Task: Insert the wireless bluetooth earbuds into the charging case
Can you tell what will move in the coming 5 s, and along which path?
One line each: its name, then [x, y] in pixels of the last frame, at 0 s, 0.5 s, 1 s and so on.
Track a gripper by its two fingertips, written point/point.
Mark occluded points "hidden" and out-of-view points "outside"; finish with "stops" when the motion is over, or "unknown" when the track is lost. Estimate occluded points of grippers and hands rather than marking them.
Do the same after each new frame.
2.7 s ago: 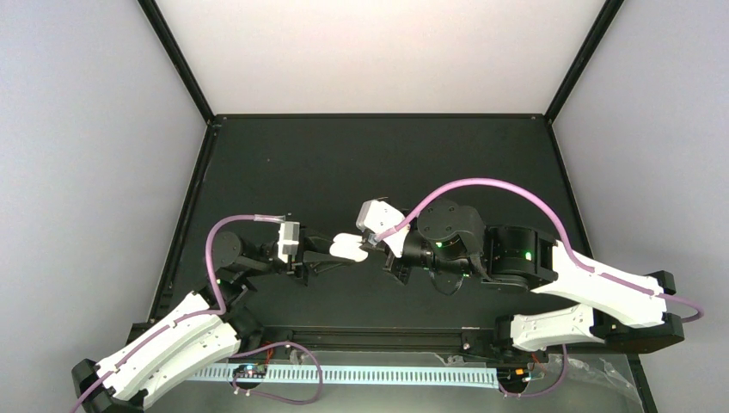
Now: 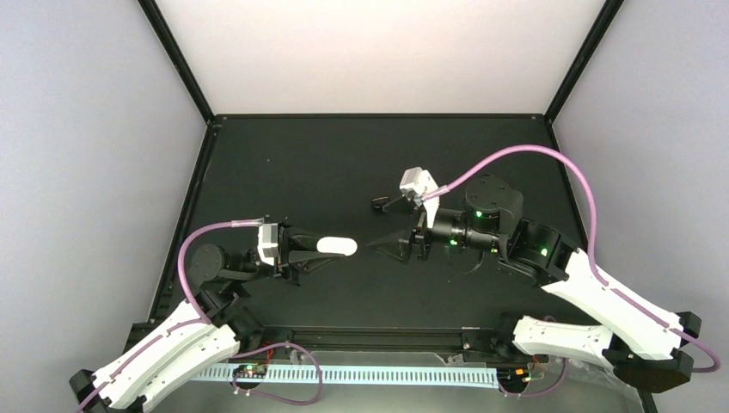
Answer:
right gripper: [383, 208]/[366, 245] [379, 207]/[362, 245] [376, 206]/[359, 244] [372, 205]/[355, 243] [369, 205]/[351, 242] [361, 215]/[349, 248] [351, 235]/[348, 260] [347, 241]/[347, 257] [348, 241]/[348, 255] [351, 239]/[350, 254] [356, 236]/[354, 252]

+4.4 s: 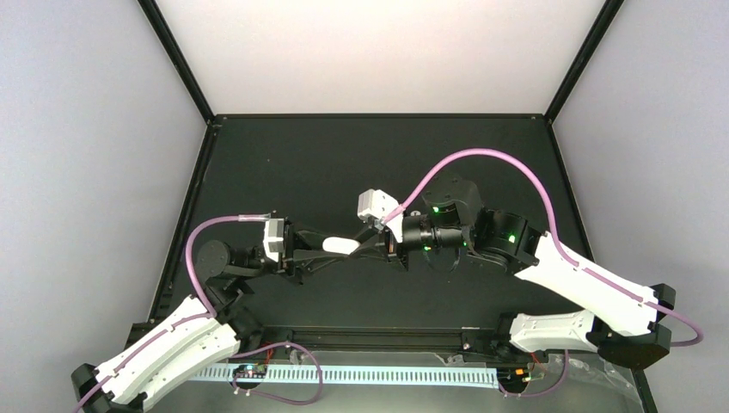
right gripper: [350, 240]/[349, 254] [354, 237]/[353, 252] [360, 234]/[357, 250] [359, 234]/[356, 250] [358, 235]/[355, 251] [358, 236]/[355, 252] [358, 236]/[355, 252] [358, 235]/[355, 251] [359, 236]/[356, 252] [363, 223]/[357, 248] [370, 210]/[358, 239]

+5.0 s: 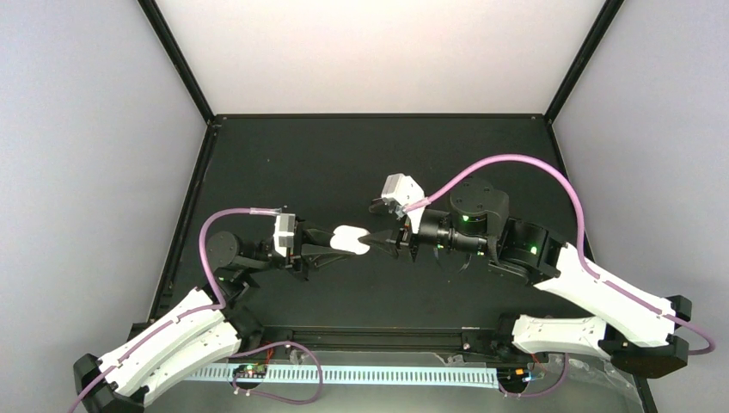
white charging case: [350, 240] [343, 244] [338, 254] [336, 258] stops
left gripper: [349, 237]/[354, 254] [342, 243]/[347, 260] [338, 252]/[344, 269] [337, 256]/[342, 273] stops
right gripper: [370, 209]/[358, 238] [388, 190]/[370, 221] [419, 206]/[417, 217] [420, 197]/[418, 207] [416, 200]/[414, 210] [411, 204]/[411, 214] [410, 208]/[409, 217] [411, 211]/[410, 220] [412, 214]/[411, 223] [413, 218]/[412, 226] [414, 221]/[413, 229]

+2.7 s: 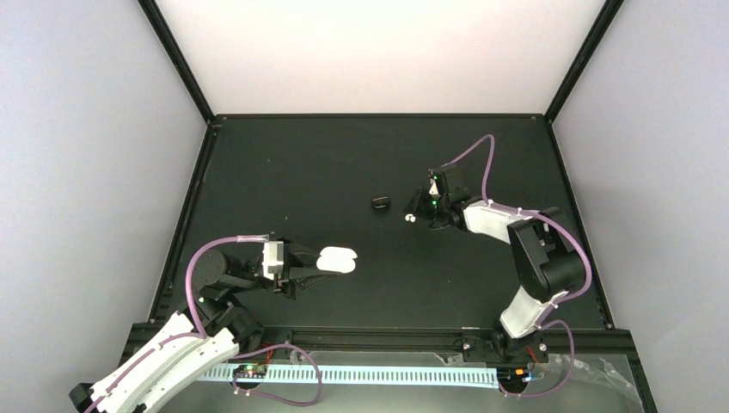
white earbud: [410, 218] [411, 220] [411, 223] [411, 225] [412, 227] [412, 230] [413, 232] [413, 235] [414, 237] stops
right gripper: [409, 206]/[409, 216] [410, 210]/[410, 219] [411, 213]/[411, 222] [412, 216]/[412, 225] [413, 219]/[413, 228] [414, 222]/[414, 231] [415, 225]/[415, 234] [416, 228]/[416, 237] [418, 231]/[417, 240] stops

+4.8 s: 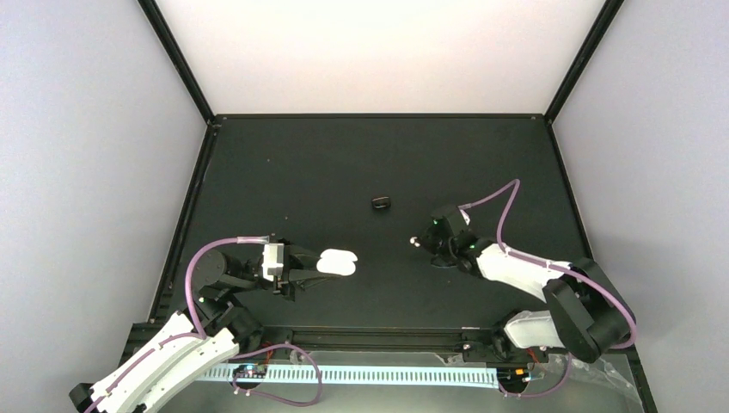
white earbud: [415, 241] [412, 242] [410, 242] [408, 243] [406, 244] [403, 245] [401, 246] [399, 247] [397, 248] stops
right gripper: [419, 236]/[418, 244] [416, 237]/[416, 244] [413, 237]/[414, 245] [411, 238]/[412, 245] [408, 239]/[410, 245] [405, 239]/[408, 245] [402, 240]/[407, 245] [399, 241]/[405, 246] [396, 241]/[403, 246] [393, 242]/[401, 246] [391, 243]/[399, 246]

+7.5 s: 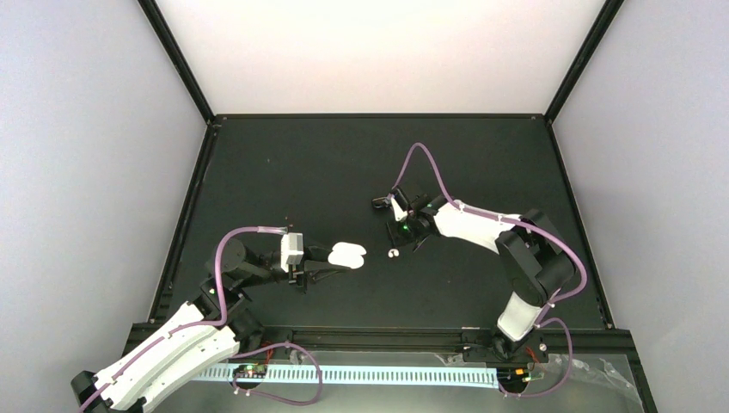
white charging case: [347, 256] [347, 256] [349, 249] [351, 243] [353, 237] [355, 230] [356, 224] [387, 206] [403, 199] [405, 202] [386, 207]
white earbud: [393, 253] [393, 253] [400, 240] [406, 226] [413, 213] [419, 199] [426, 185] [424, 185] [411, 230] [391, 313] [370, 321]
left gripper: [346, 252]/[351, 269] [346, 252]/[351, 269] [348, 246]/[353, 263] [350, 240]/[355, 257] [352, 234]/[358, 250] [353, 228]/[360, 244] [355, 222]/[362, 238] [384, 204]/[392, 219] [399, 195]/[407, 211] [402, 196]/[411, 212] [385, 203]/[393, 216]
right gripper: [390, 248]/[399, 250] [390, 249]/[398, 251] [397, 235]/[404, 239] [405, 222]/[411, 226] [413, 208]/[417, 214] [420, 194]/[424, 201] [428, 181]/[430, 189] [427, 181]/[430, 189] [421, 182]/[425, 198] [413, 184]/[417, 212] [430, 195]/[401, 219]

